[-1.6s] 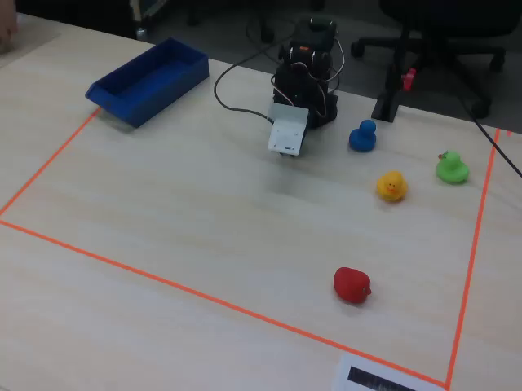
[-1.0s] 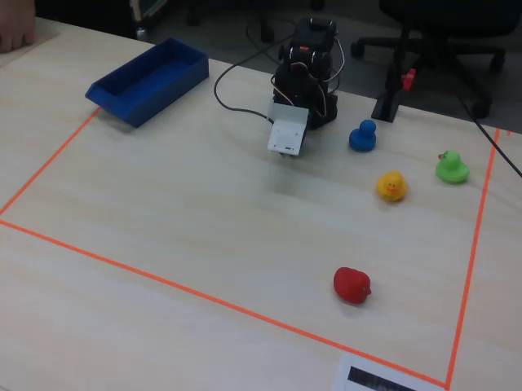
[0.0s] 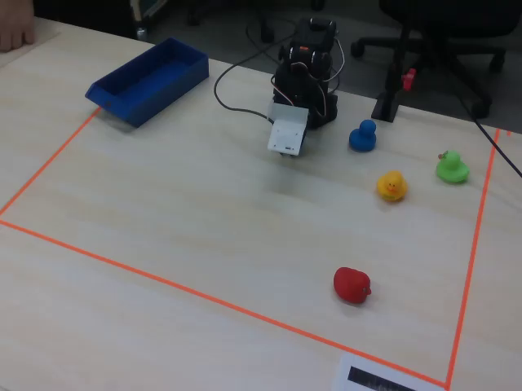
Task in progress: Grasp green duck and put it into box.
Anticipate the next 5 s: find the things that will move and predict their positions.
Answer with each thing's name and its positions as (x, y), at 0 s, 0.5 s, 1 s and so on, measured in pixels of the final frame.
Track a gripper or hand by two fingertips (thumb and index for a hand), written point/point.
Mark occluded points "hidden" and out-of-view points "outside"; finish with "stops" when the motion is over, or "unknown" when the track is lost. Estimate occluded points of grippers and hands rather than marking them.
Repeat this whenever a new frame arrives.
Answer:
gripper: (284, 156)/(286, 156) (284, 156)/(286, 156) (284, 156)/(286, 156) (284, 156)/(286, 156) (285, 156)/(287, 156) (318, 146)/(320, 146) (387, 130)/(395, 121) (424, 155)/(431, 141) (452, 169)/(461, 150) (458, 177)/(467, 159) (461, 187)/(471, 168)

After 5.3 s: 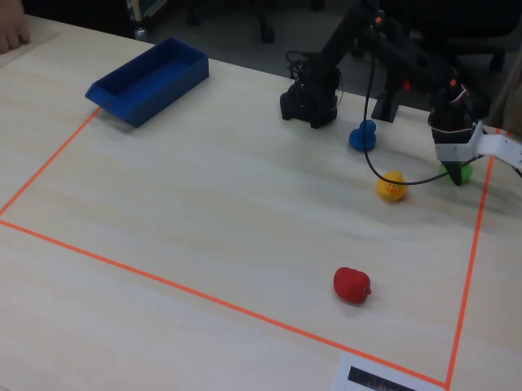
green rubber duck: (455, 169) (456, 170) (455, 173) (456, 163) (437, 135) (321, 106) (160, 64) (123, 7) (139, 24) (141, 49) (138, 64)
human hand on the left: (24, 29)/(26, 43) (22, 31)/(22, 46) (22, 33)/(22, 48) (21, 35)/(21, 50) (21, 37)/(21, 53) (23, 39)/(22, 55) (25, 39)/(23, 55) (29, 39)/(24, 55) stops
gripper: (461, 188)/(471, 169) (450, 189)/(460, 171) (447, 190)/(456, 175) (452, 181)/(455, 177) (439, 153)/(444, 150) (300, 125)/(309, 126) (137, 68)/(141, 72) (116, 2)/(116, 6) (140, 30)/(139, 33) (141, 55)/(140, 58) (141, 76)/(140, 79)

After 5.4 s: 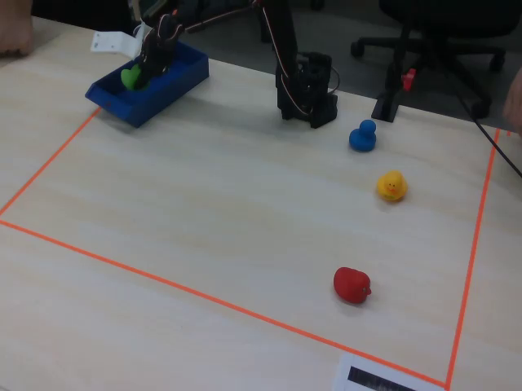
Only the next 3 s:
green rubber duck: (135, 77) (134, 83) (133, 90) (134, 93) stops
human hand on the left: (31, 38)/(26, 54) (31, 38)/(26, 53) (32, 37)/(27, 52) (24, 34)/(19, 50) (14, 31)/(7, 46) outside outside
gripper: (136, 79)/(135, 84) (134, 83)/(132, 93) (110, 65)/(110, 72) (247, 132)/(247, 132) (280, 160)/(280, 160) (284, 158)/(284, 158) (284, 156)/(287, 156)

